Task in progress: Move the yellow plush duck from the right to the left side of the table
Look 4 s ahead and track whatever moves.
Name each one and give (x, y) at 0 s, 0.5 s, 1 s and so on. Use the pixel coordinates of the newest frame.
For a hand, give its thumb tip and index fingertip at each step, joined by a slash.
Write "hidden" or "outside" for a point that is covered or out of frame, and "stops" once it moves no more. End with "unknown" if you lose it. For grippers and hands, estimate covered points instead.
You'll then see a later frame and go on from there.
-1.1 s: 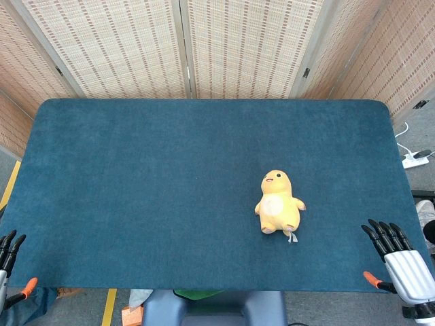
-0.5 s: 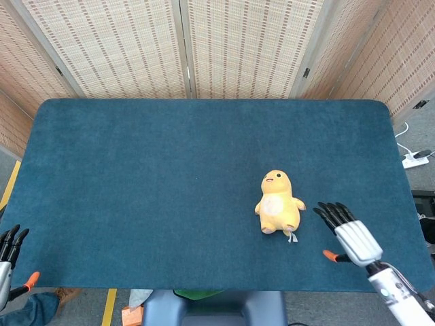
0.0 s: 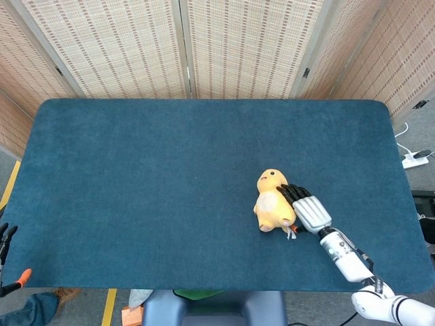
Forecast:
yellow plush duck: (275, 202) (245, 209) (178, 240) (180, 239) (181, 240) (182, 239) (184, 236) (166, 235) (123, 233)
left robot hand: (31, 270)/(17, 226) (32, 272)/(19, 228) (32, 274)/(20, 230) (47, 280)/(40, 234) (97, 278)/(102, 235) (151, 265)/(165, 231) (179, 253)/(194, 228) (166, 244)/(178, 222) (124, 239)/(133, 219)
right robot hand: (290, 227)/(277, 188) (264, 229)/(249, 196) (200, 252)/(177, 228) (228, 248)/(204, 214) (301, 256)/(285, 215) (358, 271)/(352, 224) (369, 273)/(367, 225) (369, 275)/(365, 228) (360, 279)/(354, 233)

